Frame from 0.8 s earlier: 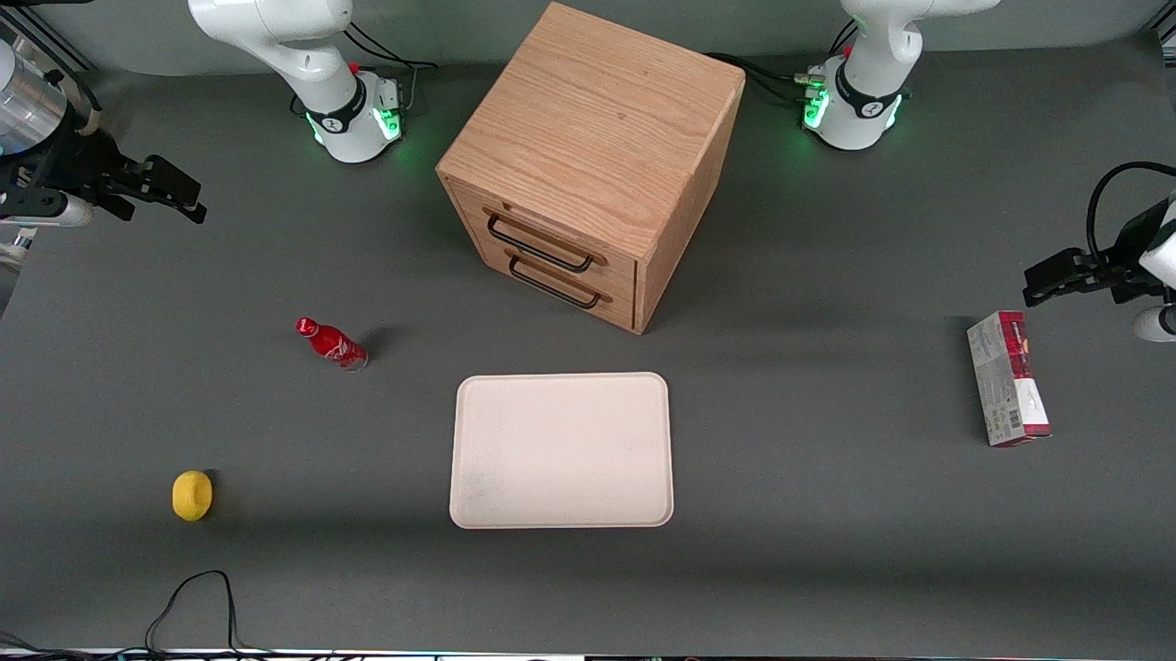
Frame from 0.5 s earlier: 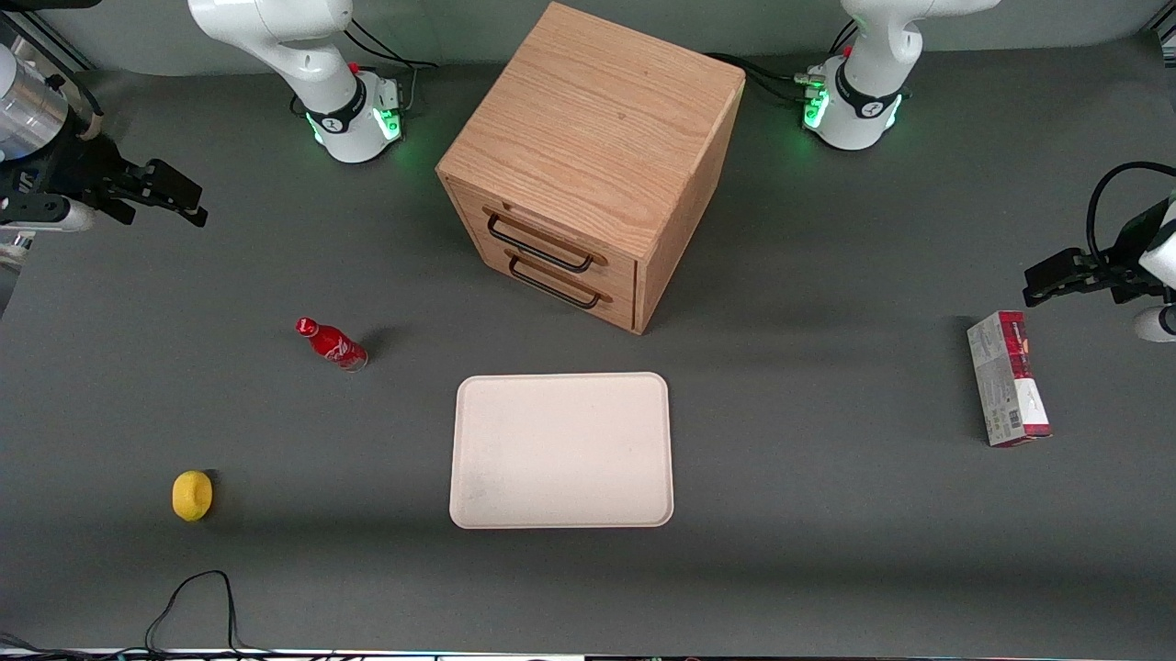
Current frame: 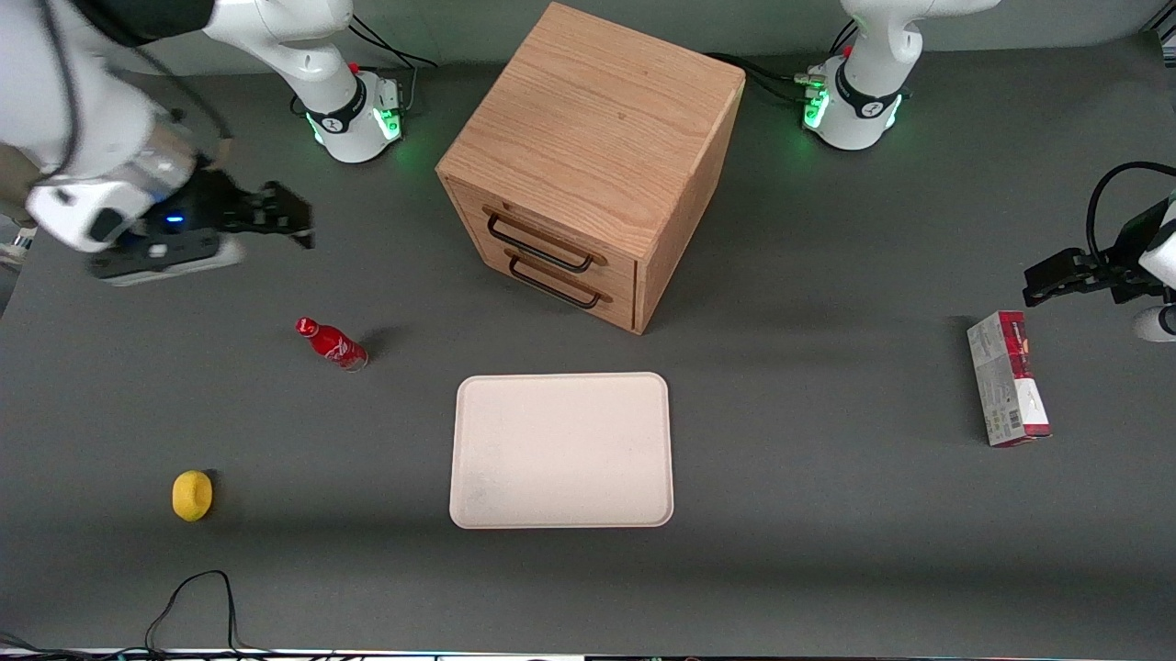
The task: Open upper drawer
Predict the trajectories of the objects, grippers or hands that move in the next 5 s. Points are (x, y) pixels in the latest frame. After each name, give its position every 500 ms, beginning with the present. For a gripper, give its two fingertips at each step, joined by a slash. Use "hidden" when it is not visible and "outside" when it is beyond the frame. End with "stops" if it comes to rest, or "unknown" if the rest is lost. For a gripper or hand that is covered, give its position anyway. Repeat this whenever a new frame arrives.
wooden upper drawer with black handle: (586, 169) (586, 169) (586, 169) (586, 169) (586, 170) (582, 178) (571, 197) (535, 256) (518, 286) (513, 294) (509, 300)
gripper: (238, 257)/(308, 242) (405, 226)/(466, 189) (454, 241)/(504, 195) (488, 269)/(530, 223) (501, 292)/(540, 248) (502, 297)/(540, 254) (483, 329)/(521, 286) (441, 391)/(483, 348) (415, 413)/(460, 371) (377, 429)/(427, 387) (181, 360)/(248, 341)

